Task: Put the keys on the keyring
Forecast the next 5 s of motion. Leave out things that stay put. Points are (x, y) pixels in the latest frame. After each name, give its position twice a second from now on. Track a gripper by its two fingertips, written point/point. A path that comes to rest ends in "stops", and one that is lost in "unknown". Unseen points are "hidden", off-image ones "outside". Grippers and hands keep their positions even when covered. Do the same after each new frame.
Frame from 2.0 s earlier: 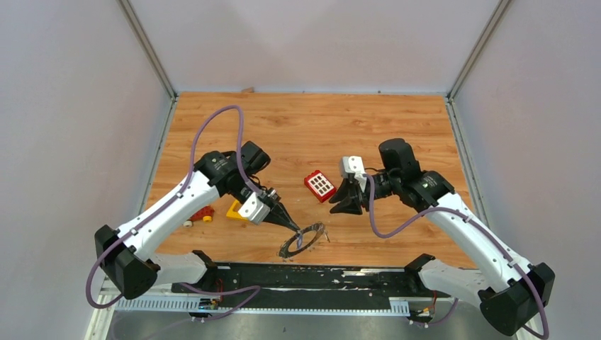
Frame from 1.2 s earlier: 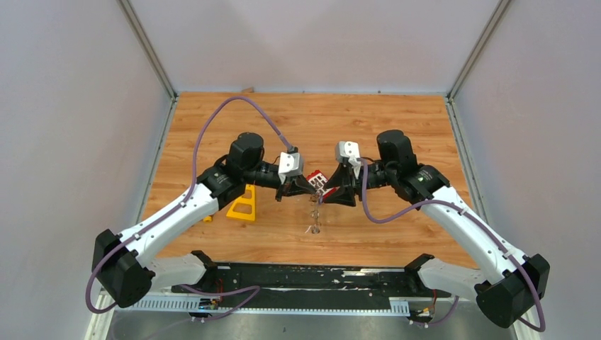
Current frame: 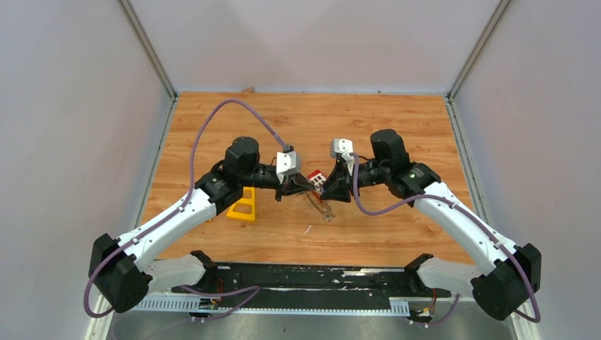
large metal keyring: (319, 205) (318, 207) (316, 208) (314, 210) (313, 212) (309, 211) (305, 211) (306, 210) (310, 205) (312, 197) (310, 193)
robot's left gripper: (315, 188)/(315, 188) (313, 192)/(313, 192) (314, 192)/(314, 192) (314, 191)/(314, 191) (315, 192)/(315, 192) (310, 191)/(310, 191) (306, 190)/(306, 190) (305, 196)/(305, 196) (308, 182)/(308, 182) (310, 177)/(310, 177) (309, 173)/(309, 173)
robot's right gripper: (320, 196)/(320, 189) (321, 197)/(321, 190) (319, 196)/(319, 190) (317, 199)/(317, 192) (313, 196)/(313, 189) (337, 190)/(339, 183) (357, 216)/(359, 211) (350, 213)/(353, 196) (338, 208)/(336, 186) (321, 212)/(319, 194) (316, 207)/(316, 193)

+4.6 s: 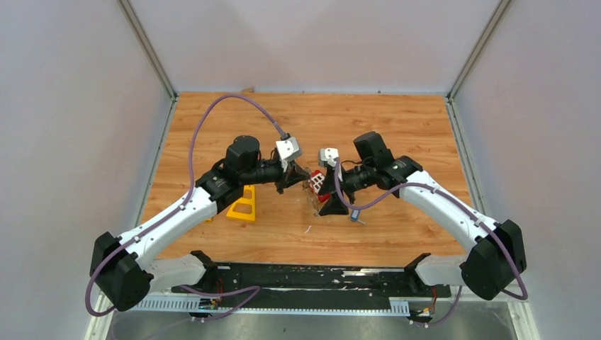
large metal keyring: (313, 195) (310, 193) (307, 190) (309, 185) (305, 185) (307, 195) (314, 208) (315, 207) (317, 204) (319, 201) (320, 198)
key with black tag: hidden hidden hidden hidden hidden hidden (292, 232) hidden hidden hidden (314, 205)
robot's left gripper: (310, 176)/(310, 176) (308, 172)/(308, 172) (307, 170)/(307, 170) (303, 167)/(305, 171) (303, 175)/(304, 194) (315, 188)/(309, 206) (313, 190)/(309, 197) (307, 189)/(303, 199) (297, 181)/(295, 197) (302, 171)/(308, 185) (310, 178)/(315, 182)
robot's right gripper: (320, 212)/(318, 195) (315, 205)/(316, 193) (317, 196)/(318, 196) (325, 193)/(325, 192) (323, 194)/(323, 194) (315, 197)/(315, 196) (314, 198)/(314, 198) (315, 197)/(315, 196) (317, 196)/(317, 195) (321, 192)/(321, 191) (323, 190)/(323, 189)

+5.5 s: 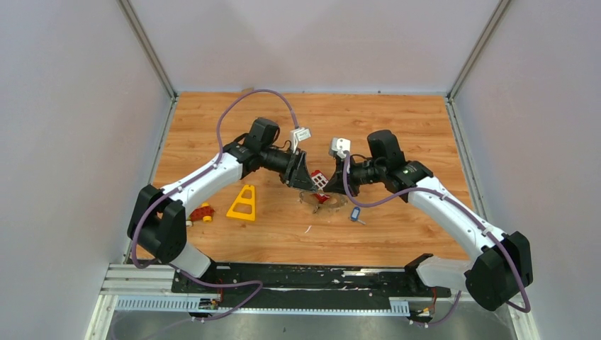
robot's left gripper: (313, 187)/(317, 191) (310, 191)/(312, 193) (308, 190)/(308, 191) (305, 179)/(309, 191) (309, 186)/(311, 206) (309, 188)/(309, 207) (309, 181)/(309, 196) (311, 183)/(311, 200) (309, 187)/(309, 197) stops

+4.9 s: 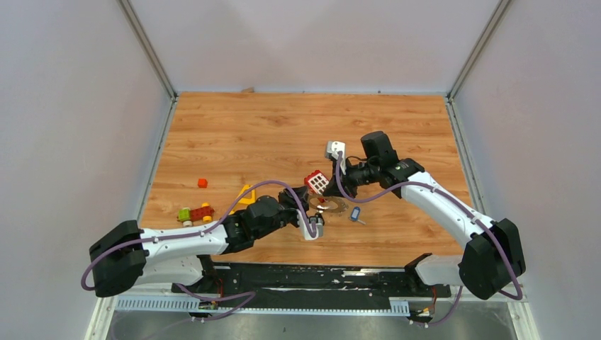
large metal keyring: (327, 204) (329, 206) (331, 224) (332, 231) stops
key with black tag: (319, 218) (320, 217) (324, 210) (326, 208) (326, 208) (326, 208) (326, 208) hidden hidden hidden hidden
robot's left gripper: (308, 188)/(308, 193) (309, 192)/(309, 193) (310, 194)/(310, 195) (302, 184)/(305, 199) (313, 201)/(313, 215) (289, 195)/(291, 214) (268, 188)/(272, 207) stops
robot's right gripper: (323, 194)/(323, 193) (323, 194)/(323, 193) (323, 193)/(323, 193) (332, 200)/(334, 189) (346, 201)/(349, 192) (335, 228)/(334, 217) (331, 257)/(327, 247) (327, 251)/(324, 244) (327, 252)/(324, 245) (328, 253)/(325, 246) (327, 251)/(326, 249)

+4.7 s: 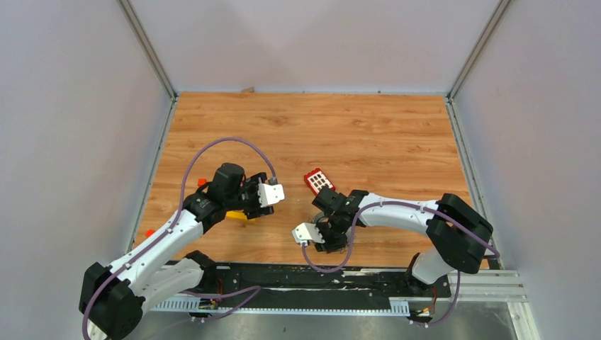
large metal keyring: (332, 231) (332, 231) (317, 224) (317, 206) (325, 202) (323, 201) (319, 202) (319, 209) stops
key with black tag: hidden hidden (297, 239) (319, 218) (329, 212) (327, 211) (316, 211) (316, 220) (314, 229) (314, 232) (319, 230)
robot's left gripper: (265, 187)/(269, 206) (265, 185)/(269, 204) (283, 180)/(287, 200) (311, 173)/(311, 189) (316, 176)/(316, 187) (318, 186)/(318, 192) (320, 189)/(320, 191) (320, 191)/(320, 194) (322, 189)/(322, 192) (322, 188)/(322, 188) (321, 187)/(321, 187)
robot's right gripper: (328, 252)/(325, 247) (327, 250)/(327, 250) (320, 216)/(319, 216) (318, 191)/(318, 190) (320, 190)/(320, 189) (320, 189)/(320, 189) (321, 190)/(321, 189) (323, 189)/(323, 188) stops

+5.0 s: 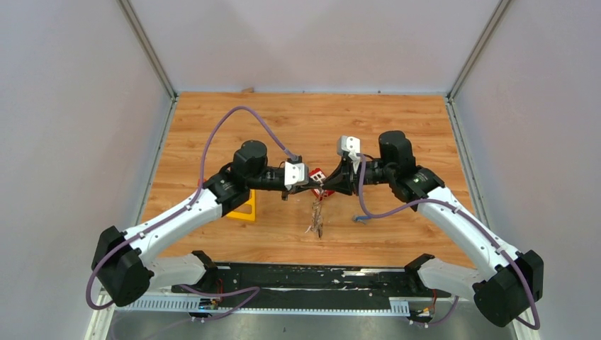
large metal keyring: (317, 211) (320, 202) (320, 204) (320, 205) (319, 201) (312, 199) (316, 203) (308, 202) (309, 209) stops
key with black tag: (319, 230) (320, 210) (324, 212) (319, 213) (314, 217) (310, 211) (312, 220) (304, 207) (304, 218) (312, 226) (308, 216)
robot's right gripper: (323, 186)/(323, 183) (323, 187)/(323, 182) (322, 189)/(322, 187) (322, 190)/(322, 189) (321, 182)/(321, 181) (316, 180)/(316, 179) (317, 183)/(317, 179) (319, 187)/(320, 176) (315, 192)/(315, 184) (314, 190)/(314, 188) (313, 192)/(313, 191)

